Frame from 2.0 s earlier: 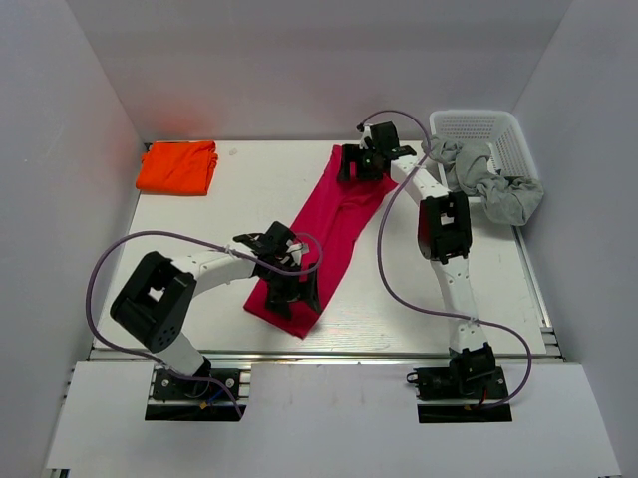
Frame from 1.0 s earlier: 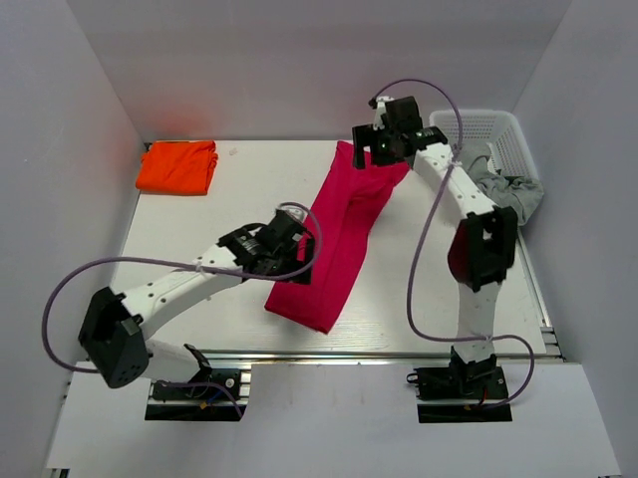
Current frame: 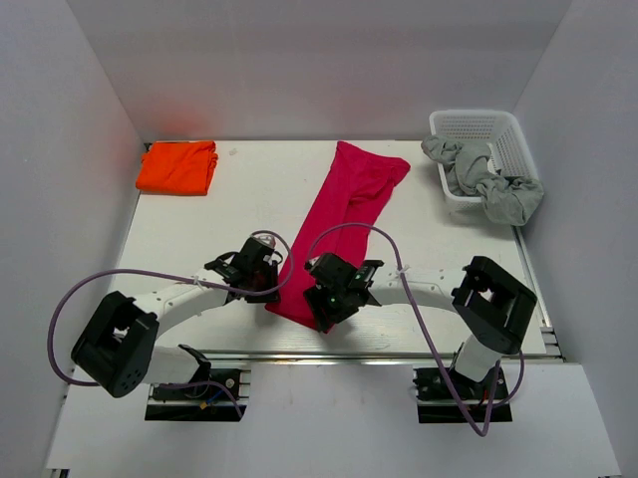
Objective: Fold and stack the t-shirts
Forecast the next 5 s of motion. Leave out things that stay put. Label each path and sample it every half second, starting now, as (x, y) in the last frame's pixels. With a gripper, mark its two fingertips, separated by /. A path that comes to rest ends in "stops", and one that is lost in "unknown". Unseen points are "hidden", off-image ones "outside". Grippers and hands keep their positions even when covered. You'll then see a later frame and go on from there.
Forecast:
magenta t-shirt: (337, 235) (339, 240) (343, 237) (346, 231) (348, 221) (350, 216) stops
robot's left gripper: (269, 299)/(280, 299) (283, 317)/(283, 317) (298, 310)/(298, 310) (313, 245)/(313, 245) (318, 208)/(318, 208) (321, 200)/(321, 200) (299, 179)/(326, 178) (258, 241)/(288, 239) (250, 249)/(280, 246) (254, 244)/(284, 242) (268, 252)/(296, 252)
robot's right gripper: (318, 328)/(334, 319) (339, 336)/(339, 336) (341, 335)/(341, 335) (358, 273)/(358, 273) (369, 230)/(369, 230) (371, 222)/(371, 222) (363, 189)/(389, 190) (322, 237)/(342, 228) (311, 231)/(332, 223) (333, 185)/(358, 182) (348, 216)/(374, 215)

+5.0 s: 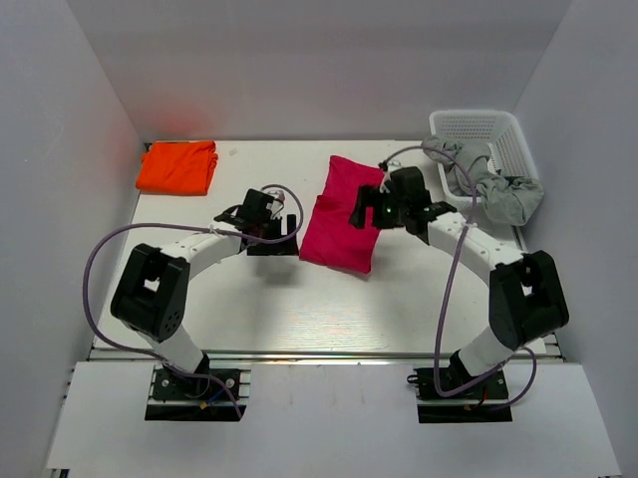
magenta t-shirt: (351, 214) (351, 214) (351, 216) (346, 234) (344, 233) (345, 232) (349, 224) (354, 214) stops
robot's left gripper: (270, 253)/(298, 253) (295, 254)/(311, 256) (307, 259)/(307, 259) (301, 266)/(301, 266) (302, 237)/(302, 237) (313, 206)/(313, 206) (317, 188)/(317, 188) (318, 179)/(336, 180) (307, 185)/(332, 188) (323, 196)/(341, 199) (335, 201)/(335, 201)
robot's right gripper: (349, 221)/(375, 221) (355, 271)/(372, 275) (362, 271)/(362, 271) (366, 287)/(366, 287) (374, 253)/(374, 253) (384, 228)/(384, 228) (383, 211)/(383, 211) (389, 201)/(389, 201) (373, 186)/(395, 193) (358, 202)/(377, 207) (357, 213)/(373, 220)

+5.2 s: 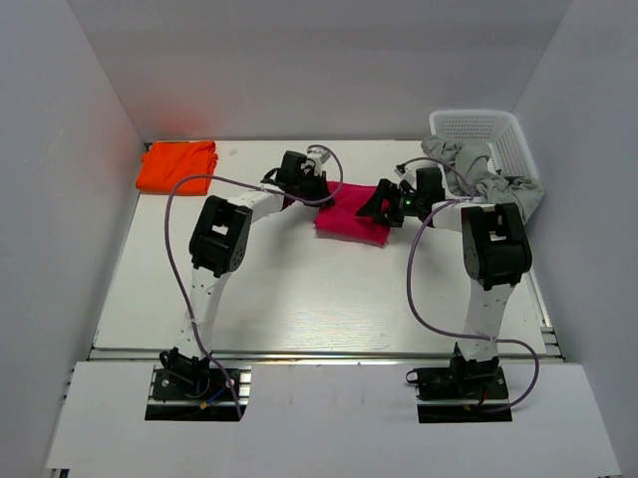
magenta t-shirt: (356, 213) (346, 261) stops
robot's left gripper: (333, 205)/(333, 205) (301, 239)/(325, 243) (312, 220)/(335, 225) (325, 233)/(343, 235) (315, 207)/(338, 213) (351, 246)/(369, 260) (345, 278)/(361, 291) stops
robot's right gripper: (357, 214)/(373, 221) (353, 263)/(371, 265) (350, 241)/(365, 242) (357, 236)/(369, 246) (363, 224)/(378, 228) (381, 263)/(401, 264) (380, 282)/(394, 283) (372, 285)/(381, 284) (374, 285)/(374, 285) (385, 287)/(385, 287) (387, 291)/(388, 291)

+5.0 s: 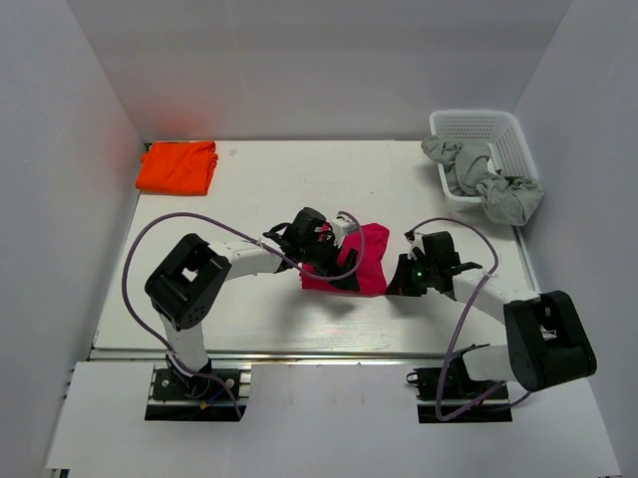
magenta t-shirt: (344, 259) (344, 259) (344, 259) (347, 253) (351, 251) (351, 251) (352, 245) (352, 245) (352, 245) (349, 243) (342, 238)
robot's left gripper: (342, 275)/(359, 288) (345, 250)/(363, 266) (324, 239)/(346, 252) (320, 234)/(339, 246) (323, 211)/(343, 222) (324, 222)/(343, 231) (323, 220)/(341, 229) (317, 192)/(340, 199) (312, 242)/(335, 247) (321, 240)/(330, 241) (316, 225)/(316, 225)
robot's right gripper: (387, 291)/(388, 291) (375, 248)/(387, 249) (357, 248)/(365, 249) (367, 251)/(372, 255) (373, 228)/(385, 230) (364, 223)/(376, 227) (365, 218)/(376, 224) (375, 192)/(394, 191) (389, 224)/(412, 226) (393, 226)/(416, 228) (400, 227)/(426, 230)

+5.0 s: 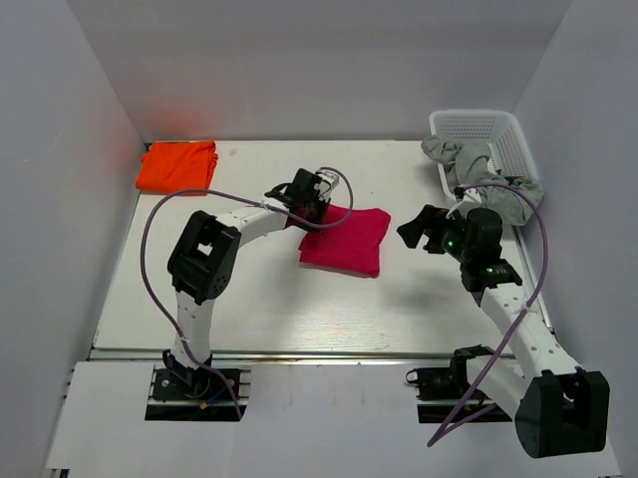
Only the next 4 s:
magenta t-shirt: (344, 240) (284, 192) (222, 161) (203, 160) (186, 160) (180, 161) stops
robot's left gripper: (318, 227)/(318, 227) (276, 177)/(276, 177) (217, 141)/(217, 141) (184, 128)/(184, 128) (161, 140)/(161, 140) (134, 127)/(164, 137) (168, 136)/(197, 136) (235, 195)/(266, 196) (250, 246)/(281, 247)
robot's right gripper: (400, 227)/(425, 230) (403, 229)/(428, 233) (399, 223)/(425, 227) (393, 219)/(418, 224) (392, 214)/(416, 220) (389, 213)/(413, 219) (388, 213)/(410, 219) (394, 243)/(418, 246) (394, 259)/(417, 260)

